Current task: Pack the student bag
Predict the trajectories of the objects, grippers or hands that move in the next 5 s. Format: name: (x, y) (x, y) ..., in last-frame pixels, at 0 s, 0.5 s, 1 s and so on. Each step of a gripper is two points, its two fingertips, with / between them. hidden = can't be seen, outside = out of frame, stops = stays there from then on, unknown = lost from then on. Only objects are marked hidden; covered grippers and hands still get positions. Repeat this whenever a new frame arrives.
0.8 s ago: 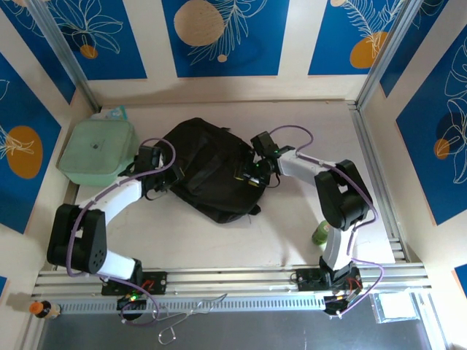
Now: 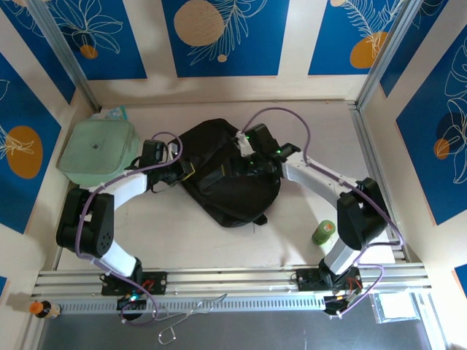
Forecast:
robot's right gripper: (226, 171)/(237, 169) (199, 176)/(205, 171) (200, 177)/(203, 173) (204, 173)/(205, 172) (206, 170)/(207, 168) (201, 175)/(204, 172) (200, 176)/(206, 171) (201, 175)/(204, 174) (201, 175)/(204, 173) (200, 177)/(204, 173) (204, 175)/(204, 175)

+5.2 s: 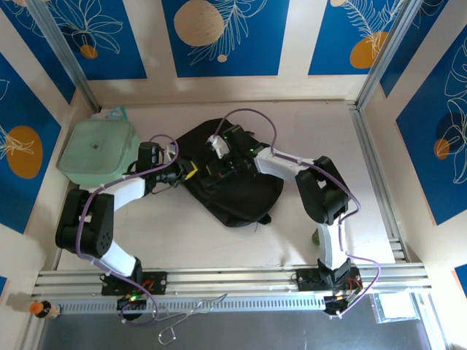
black backpack: (228, 172) (228, 172) (228, 172) (228, 171) (233, 166) (249, 155) stops
robot's left gripper: (196, 169)/(196, 169) (195, 172)/(195, 171) (195, 172)/(195, 172) (195, 172)/(195, 172) (191, 183)/(191, 183) (194, 174)/(199, 169) (218, 159)/(224, 154) (221, 158)/(221, 157) (210, 149)/(219, 146) (146, 153)/(173, 147) (114, 189)/(141, 181)
robot's right gripper: (210, 168)/(210, 168) (214, 163)/(221, 160) (201, 173)/(209, 169) (205, 174)/(205, 173) (242, 146)/(242, 146) (239, 145)/(239, 145) (233, 148)/(233, 148) (255, 134)/(255, 134) (263, 130)/(278, 132) (296, 131)/(324, 137) (320, 169)/(346, 178)

